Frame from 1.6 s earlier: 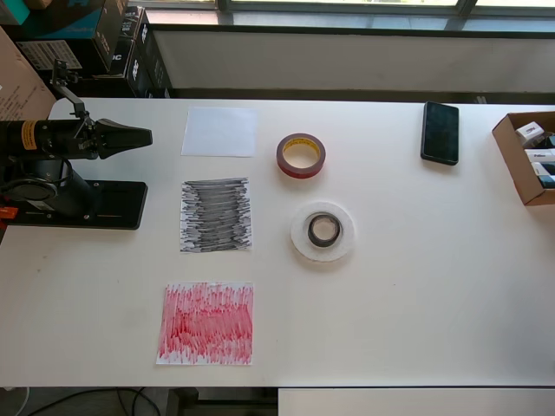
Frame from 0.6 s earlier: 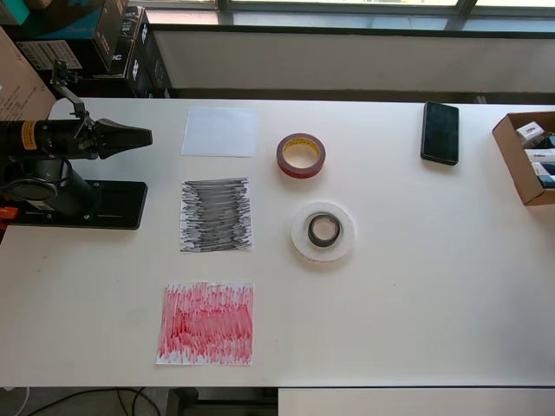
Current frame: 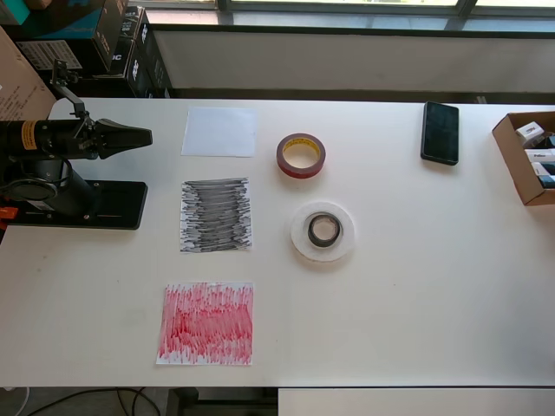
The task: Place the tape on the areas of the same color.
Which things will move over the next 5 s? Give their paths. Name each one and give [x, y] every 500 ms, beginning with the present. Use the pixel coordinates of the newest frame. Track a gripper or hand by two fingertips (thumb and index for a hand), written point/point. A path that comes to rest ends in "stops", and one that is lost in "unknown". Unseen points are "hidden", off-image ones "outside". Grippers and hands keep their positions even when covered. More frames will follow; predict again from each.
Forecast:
human hand on the left: outside outside outside outside outside outside outside outside [38, 53]/[29, 63] [31, 65]/[21, 74] [24, 80]/[12, 88]
human hand on the right: outside outside outside outside outside [122, 29]/[131, 37] [127, 29]/[137, 37] [198, 27]/[204, 34] [194, 17]/[199, 23] [155, 21]/[161, 27] [141, 31]/[148, 38]
robot's right gripper: [150, 136]/[150, 136] [150, 136]/[150, 136] [150, 136]/[150, 136] [150, 136]/[150, 136] [150, 136]/[150, 136] [150, 136]/[150, 136] [141, 123]/[141, 123] [135, 113]/[135, 113] [114, 97]/[114, 97] [89, 55]/[87, 55] [147, 35]/[146, 36]

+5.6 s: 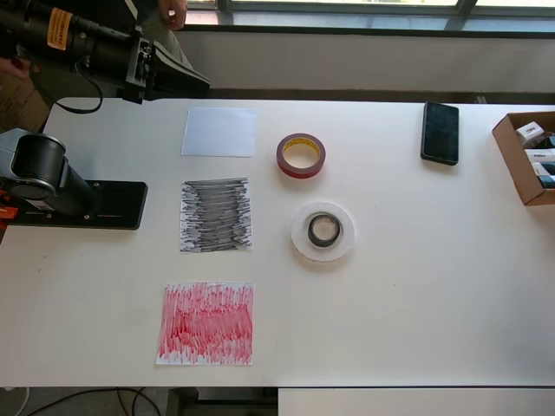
human hand on the left: [37, 69]/[25, 78] [43, 68]/[37, 78] outside [61, 71]/[55, 80] [48, 69]/[44, 75] outside outside outside [130, 8]/[119, 12] [135, 8]/[123, 12] [140, 10]/[128, 14]
human hand on the right: [166, 21]/[173, 29] [172, 21]/[178, 28] [178, 22]/[185, 28] [184, 23]/[190, 29] [186, 20]/[191, 27] [199, 14]/[204, 20] [216, 8]/[221, 14] [239, 8]/[244, 14] [263, 7]/[267, 14] [270, 8]/[275, 15] [267, 5]/[271, 12]
robot's right gripper: [205, 87]/[205, 88] [222, 112]/[223, 113] [236, 140]/[236, 141] [264, 147]/[264, 149] [279, 176]/[279, 178] [281, 191]/[282, 193] [307, 203]/[308, 205] [304, 215]/[305, 217] [326, 217]/[327, 219] [328, 221]/[329, 223] [312, 227]/[312, 229]

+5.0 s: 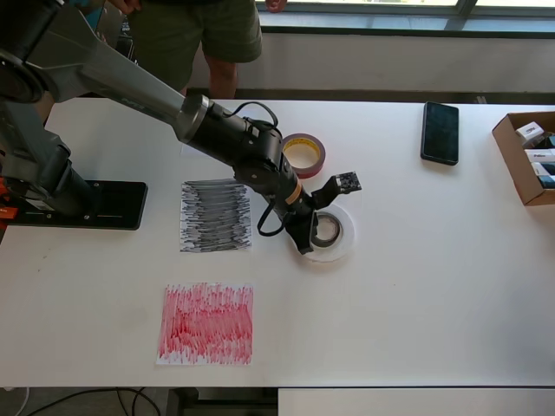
robot's right gripper: [312, 227]/[312, 229] [314, 222]/[315, 224] [314, 214]/[315, 216] [319, 222]/[320, 223] [323, 216]/[324, 218] [320, 216]/[321, 219] [323, 224]/[324, 227] [326, 223]/[328, 227] [324, 223]/[325, 227] [321, 217]/[323, 221] [311, 220]/[312, 224]

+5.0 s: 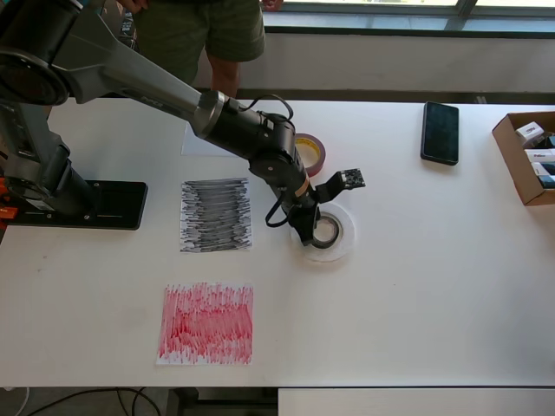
large white tape roll: [323, 231] [323, 231] [323, 231] [323, 231] [323, 231] [323, 231] [323, 232] [325, 237] [327, 241] [325, 243] [319, 243]
human hand on the left: [147, 8]/[135, 12] [147, 8]/[135, 11] outside [209, 17]/[201, 23] [236, 21]/[228, 26] [270, 25]/[262, 30] [287, 2]/[280, 3] outside outside outside outside
human hand on the right: [264, 4]/[268, 10] [264, 5]/[268, 12] [268, 6]/[274, 13] [290, 2]/[297, 5] [339, 4]/[344, 8] [393, 9]/[396, 14] [401, 25]/[404, 33] [423, 22]/[425, 32] [445, 19]/[446, 31] [451, 18]/[452, 29] [448, 16]/[449, 26]

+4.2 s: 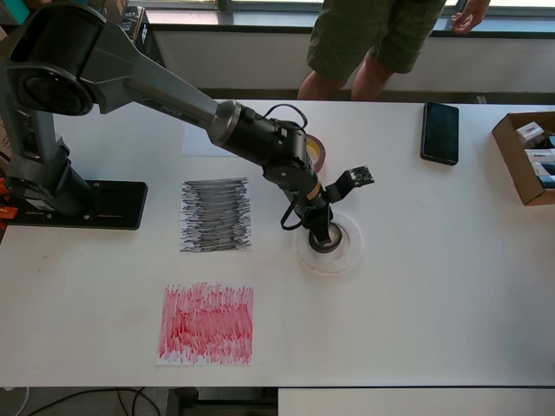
small black tape roll: [325, 237] [319, 231] [313, 226] [296, 212] [265, 198] [247, 197] [233, 202] [232, 207] [232, 207] [215, 202] [211, 204]
large white tape roll: [328, 243] [322, 243] [317, 243] stops
human hand on the right: [454, 18]/[454, 31] [450, 17]/[451, 28] [446, 16]/[447, 25] [425, 17]/[426, 25] [393, 19]/[395, 28] [402, 17]/[405, 25] [405, 15]/[408, 23] [404, 14]/[407, 23] [404, 17]/[406, 26] stops
robot's right gripper: [318, 225]/[320, 228] [316, 224]/[317, 227] [308, 207]/[309, 210] [294, 198]/[295, 201] [260, 180]/[261, 182] [241, 178]/[242, 181] [233, 183]/[235, 185] [227, 193]/[229, 195] [227, 193]/[229, 195] [209, 189]/[211, 190] [205, 190]/[206, 192]

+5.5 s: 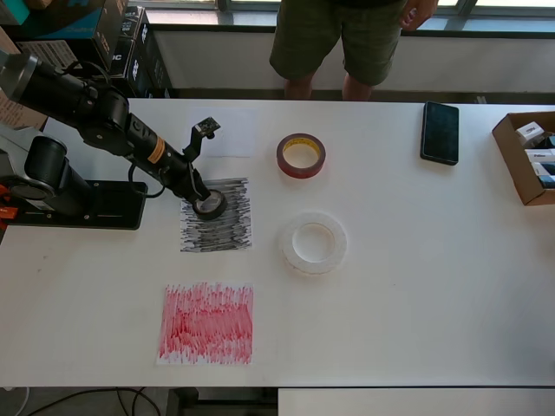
human hand on the right: [401, 19]/[404, 29] [402, 19]/[406, 29] [404, 20]/[408, 29] [406, 20]/[410, 29] [408, 20]/[412, 29] stops
robot's right gripper: [203, 191]/[204, 193] [199, 196]/[200, 198] [197, 192]/[202, 198] [201, 190]/[207, 197] [217, 173]/[223, 182] [220, 158]/[226, 165] [259, 145]/[265, 152] [267, 137]/[280, 152] [281, 140]/[293, 155] [284, 135]/[297, 148] [281, 141]/[294, 154]

